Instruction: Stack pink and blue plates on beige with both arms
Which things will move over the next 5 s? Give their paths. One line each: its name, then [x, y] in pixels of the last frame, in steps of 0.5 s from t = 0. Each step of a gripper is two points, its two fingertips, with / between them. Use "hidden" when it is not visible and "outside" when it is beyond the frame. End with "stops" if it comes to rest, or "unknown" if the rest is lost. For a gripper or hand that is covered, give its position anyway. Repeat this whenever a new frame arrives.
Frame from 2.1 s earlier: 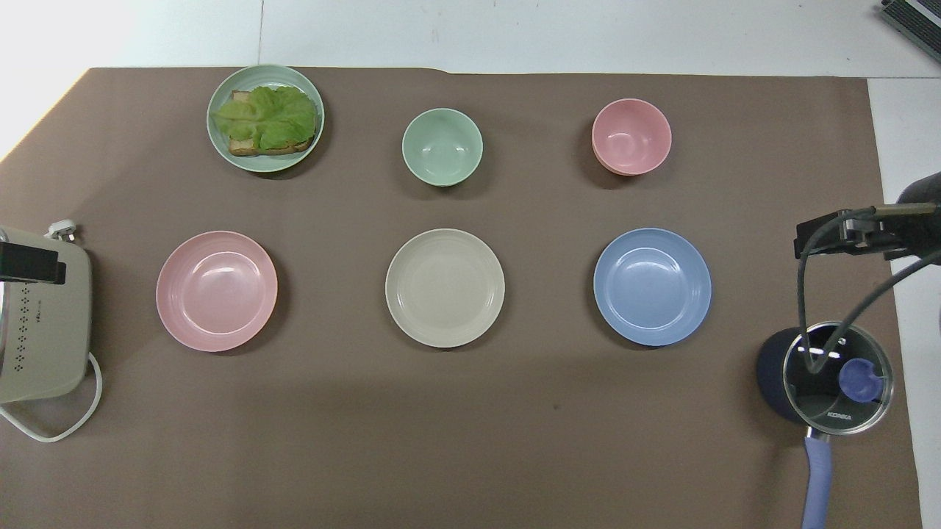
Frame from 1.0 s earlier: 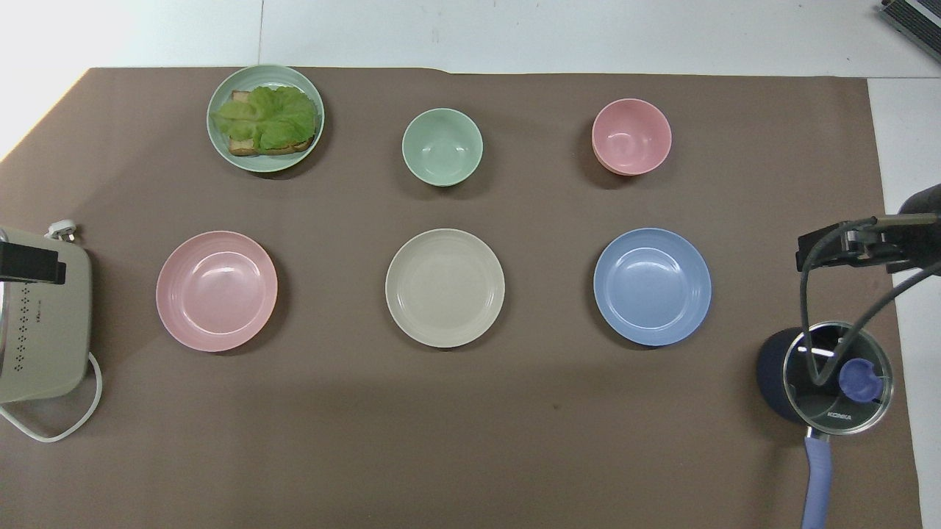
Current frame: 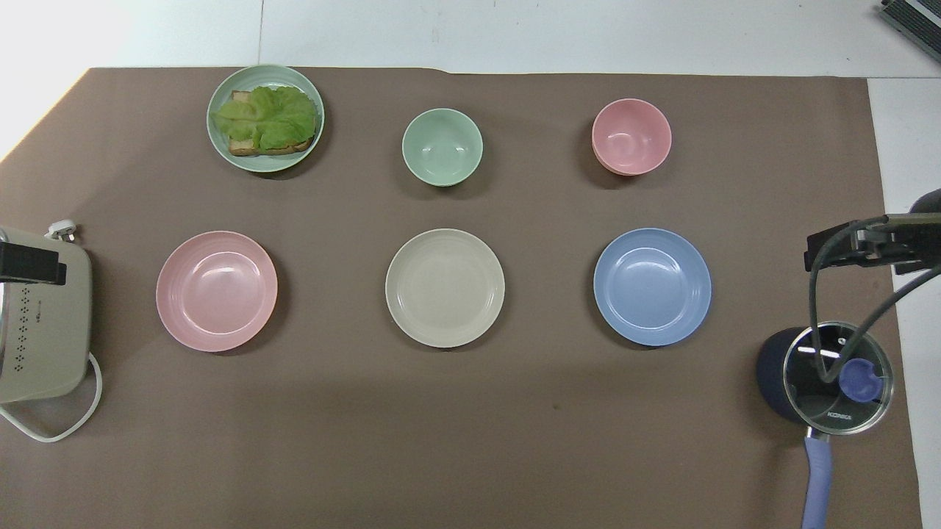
pink plate: [216, 291] [216, 291] [216, 291] [216, 291] [216, 291] [220, 296] [225, 303] [278, 307] [356, 305] [436, 292] [444, 288]
left gripper: [65, 272]/[62, 276] [72, 275]/[69, 279] [144, 283]/[141, 290] [181, 298]/[174, 301] [189, 303]/[181, 304] [180, 302]/[177, 305] [168, 301]/[171, 306] [218, 298]/[220, 304] [304, 298]/[303, 304] [395, 290]/[391, 295] [379, 280]/[371, 283]

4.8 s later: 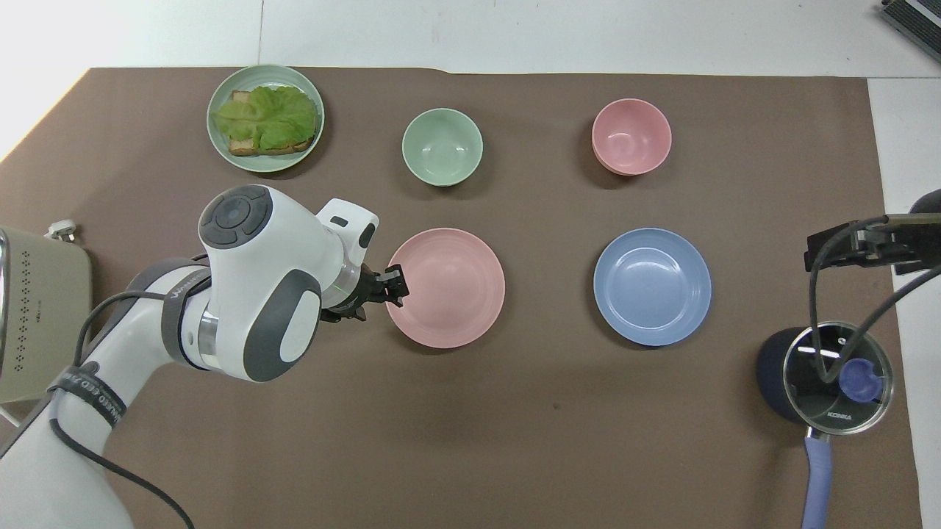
blue plate: [651, 287] [651, 287] [651, 287] [651, 287] [651, 287] [651, 287] [651, 287] [651, 287] [641, 277] [618, 262] [567, 265]
left gripper: [407, 288]/[400, 291] [316, 261]/[307, 267] [189, 219]/[184, 226] [102, 209]/[99, 216] [81, 216]/[78, 223] stops
right gripper: [806, 256]/[807, 262] [806, 256]/[807, 262] [805, 249]/[807, 256] [781, 247]/[785, 254] [733, 257]/[739, 264] [700, 274]/[706, 278] [689, 277]/[697, 280] [686, 280]/[694, 282] [688, 272]/[694, 275] [673, 260]/[679, 263] [625, 262]/[631, 267]

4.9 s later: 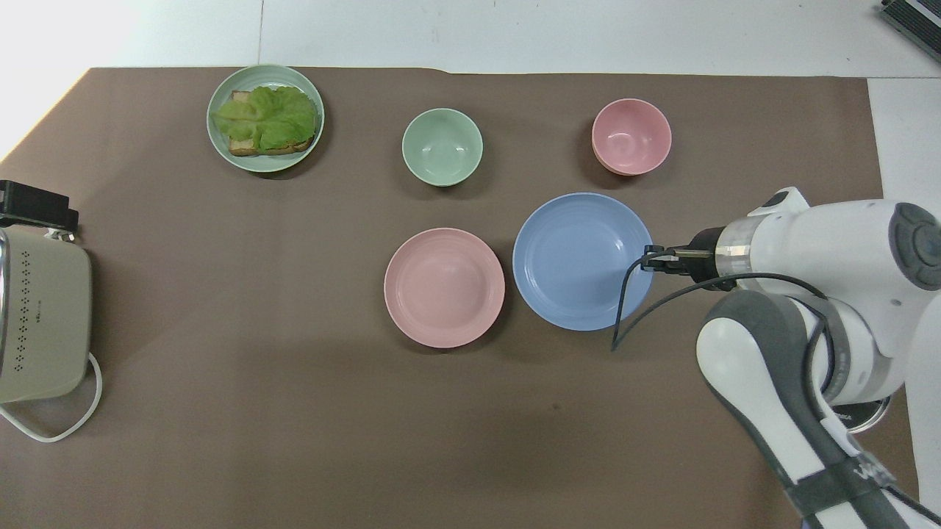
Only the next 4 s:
blue plate: [582, 262] [490, 284] [447, 292] [440, 288] [443, 286] stops
right gripper: [641, 259]/[647, 263] [541, 281]/[547, 284] [487, 290]/[494, 293] [477, 288]/[484, 290] [479, 283]/[487, 286] [483, 280]/[490, 283] [533, 234]/[540, 243] [659, 214]/[665, 223] [794, 214]/[797, 222]

